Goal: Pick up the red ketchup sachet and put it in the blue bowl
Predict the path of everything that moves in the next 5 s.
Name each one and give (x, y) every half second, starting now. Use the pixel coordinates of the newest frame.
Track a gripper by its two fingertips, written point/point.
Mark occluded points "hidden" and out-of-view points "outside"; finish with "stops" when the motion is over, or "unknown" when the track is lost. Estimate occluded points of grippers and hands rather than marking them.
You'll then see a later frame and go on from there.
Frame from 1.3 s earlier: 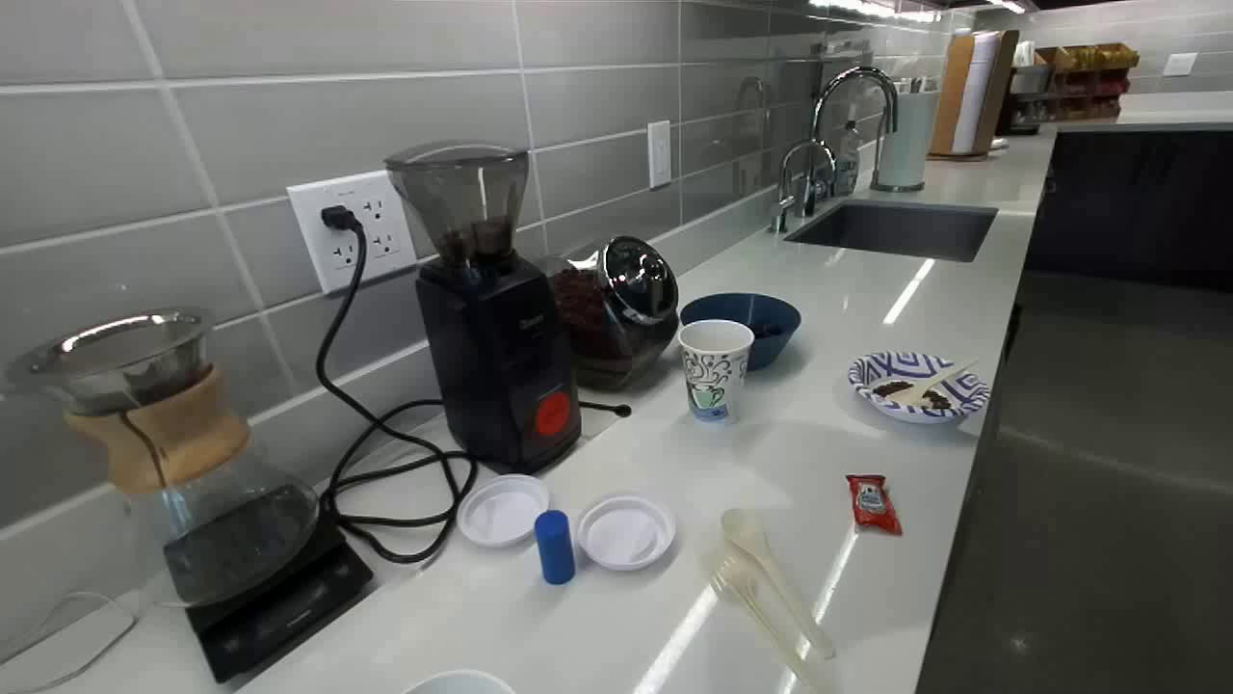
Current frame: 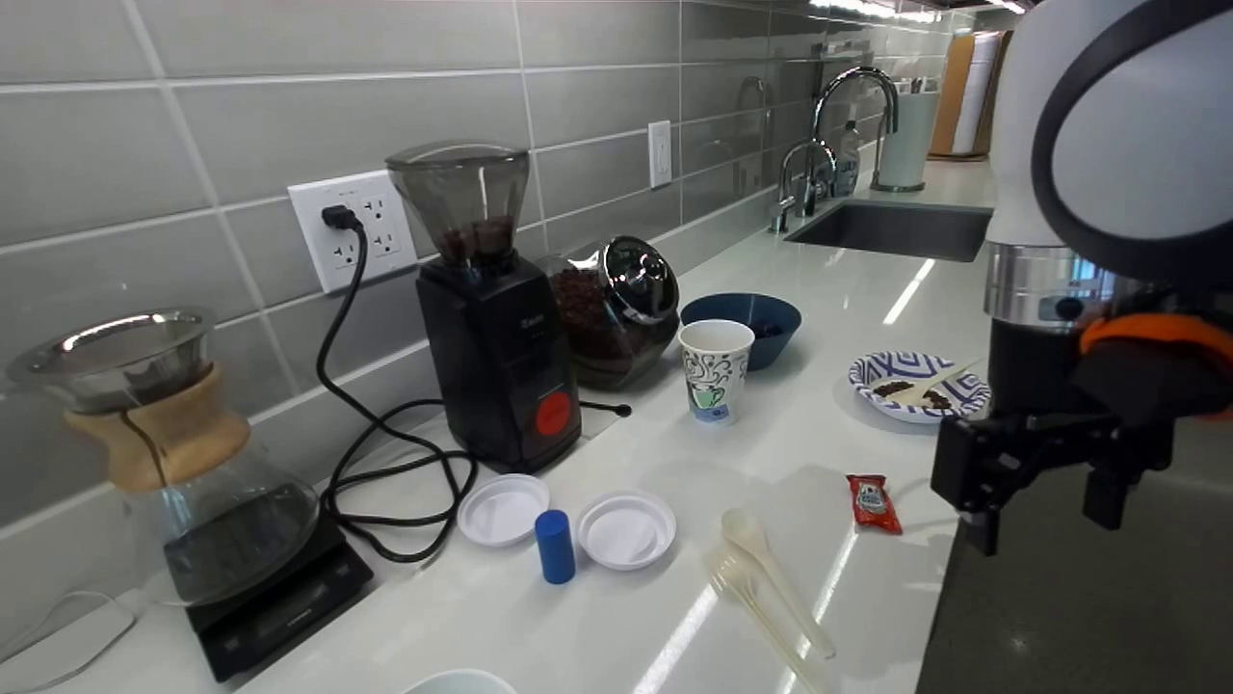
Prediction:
red ketchup sachet: (873, 503) (873, 501) (874, 499) (869, 492) (847, 428) (835, 358) (809, 325) (773, 305) hidden hidden hidden
black robot gripper: (983, 551)/(1102, 524) (938, 533)/(1023, 515) (893, 514)/(945, 506) (862, 493)/(883, 493) (845, 425)/(857, 428) (834, 355)/(846, 358) (809, 319)/(819, 323) (773, 298)/(783, 302) (758, 278)/(781, 279) (754, 259)/(797, 254) (750, 240)/(813, 230)

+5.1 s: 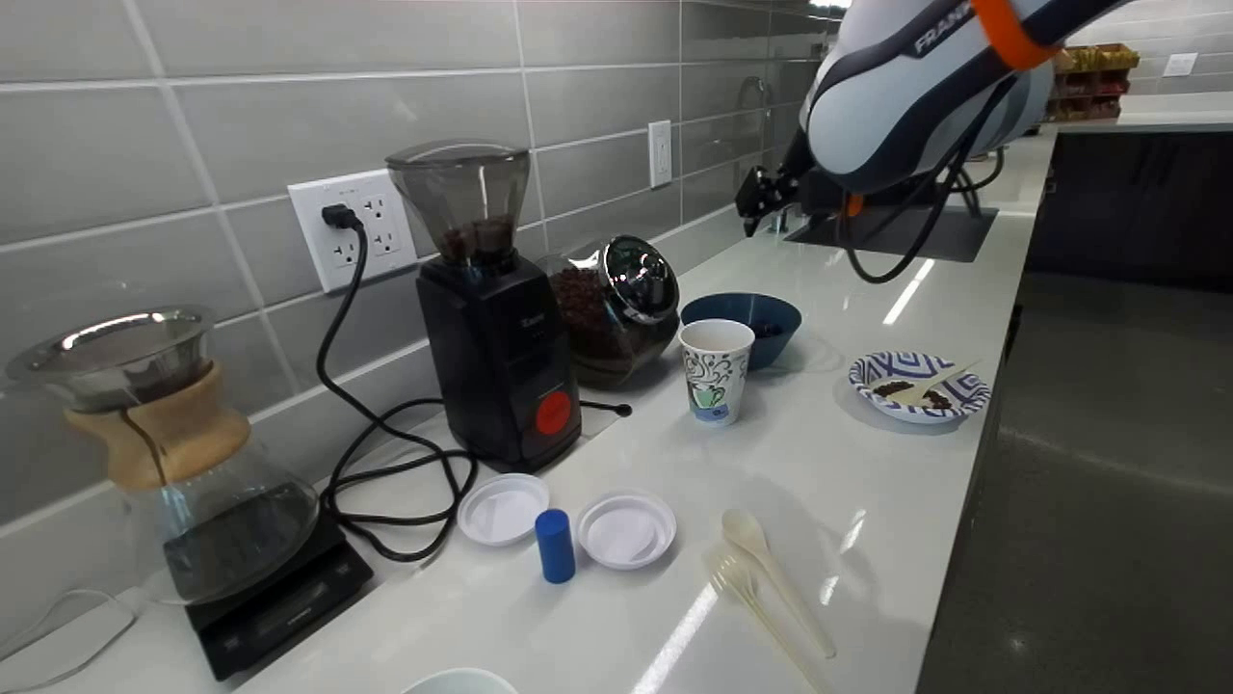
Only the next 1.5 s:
black robot gripper: (749, 235)/(817, 224) (807, 226)/(878, 211) (909, 202)/(986, 187) (962, 195)/(1068, 187)

